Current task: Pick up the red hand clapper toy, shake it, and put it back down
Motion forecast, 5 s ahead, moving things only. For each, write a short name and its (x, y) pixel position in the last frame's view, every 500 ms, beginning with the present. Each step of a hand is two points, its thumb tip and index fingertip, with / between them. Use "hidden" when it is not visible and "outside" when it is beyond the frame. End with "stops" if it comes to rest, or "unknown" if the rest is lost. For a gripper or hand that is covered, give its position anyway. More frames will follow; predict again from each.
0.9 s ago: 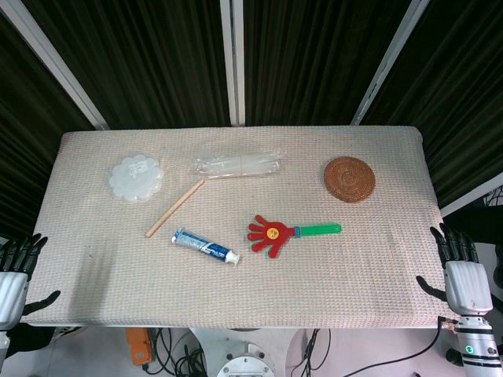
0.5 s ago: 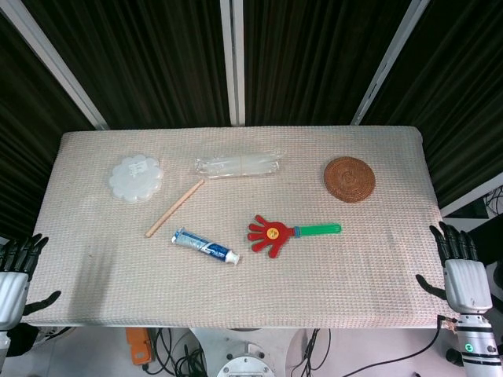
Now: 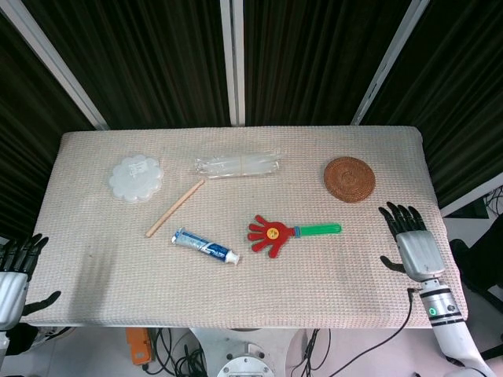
red hand clapper toy: (288, 234) (288, 234) (288, 234) (288, 234) (288, 234) (287, 234) (284, 230) (281, 224) (282, 210) (303, 183) (301, 184)
left robot hand: (61, 292)/(48, 238) (60, 292)/(47, 237) (55, 292)/(42, 237) stops
right robot hand: (381, 257)/(380, 207) (331, 247)/(319, 201) (298, 243)/(287, 207) (295, 241)/(286, 213) (292, 240)/(285, 218) (291, 238)/(286, 222) (288, 233)/(284, 222) (283, 227)/(281, 217) (286, 217)/(285, 204) (306, 199)/(308, 182) (305, 199)/(308, 181)

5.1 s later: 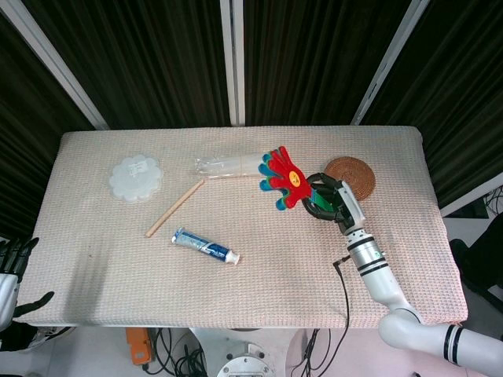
red hand clapper toy: (299, 186) (304, 204) (311, 195) (325, 175) (322, 187) (316, 202) (321, 179) (318, 178) (306, 204) (299, 216) (296, 228)
right robot hand: (303, 200)/(307, 181) (307, 210)/(305, 196) (313, 204)/(312, 189) (325, 193)/(327, 173) (323, 198)/(323, 183) (318, 206)/(316, 194) (324, 196)/(325, 177) (323, 198)/(324, 177) (309, 211)/(307, 197) (301, 221)/(300, 209) (302, 238)/(299, 195)

